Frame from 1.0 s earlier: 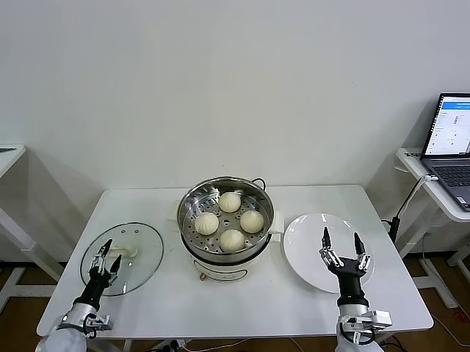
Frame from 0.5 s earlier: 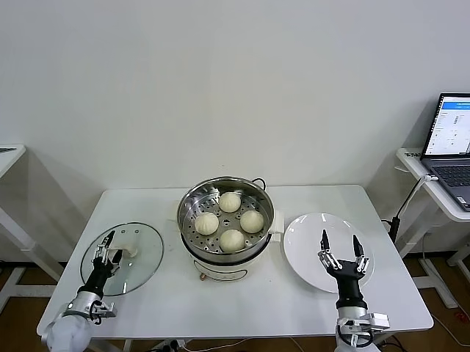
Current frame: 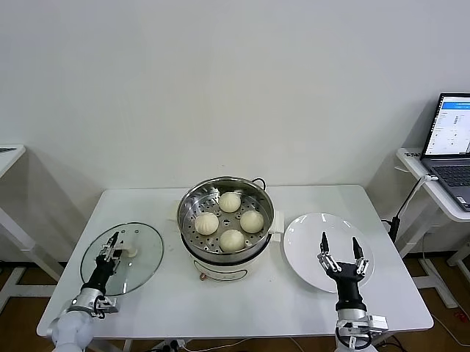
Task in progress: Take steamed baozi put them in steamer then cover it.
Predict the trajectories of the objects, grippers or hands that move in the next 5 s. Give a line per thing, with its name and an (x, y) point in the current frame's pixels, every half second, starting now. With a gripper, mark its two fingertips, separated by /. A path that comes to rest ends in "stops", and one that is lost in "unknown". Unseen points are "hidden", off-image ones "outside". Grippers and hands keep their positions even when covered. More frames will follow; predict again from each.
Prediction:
glass lid with white handle: (122, 259) (110, 247) (99, 235) (110, 220) (164, 211) (204, 208) (218, 208) (224, 212) stops
robot's left gripper: (118, 233)/(123, 243) (120, 238)/(121, 240) (96, 220)/(98, 222) (106, 192)/(107, 195) (164, 182)/(166, 185) (206, 182)/(206, 185) (218, 183)/(218, 186) (224, 186)/(225, 189) (226, 189)/(227, 192) (227, 190)/(227, 193) (226, 189)/(227, 196)

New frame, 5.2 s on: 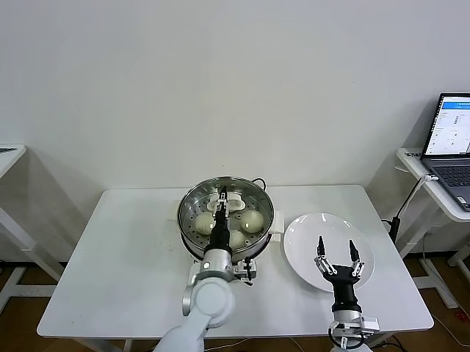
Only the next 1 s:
robot's left gripper: (225, 189)/(226, 201) (196, 183)/(207, 203) (134, 203)/(166, 217)

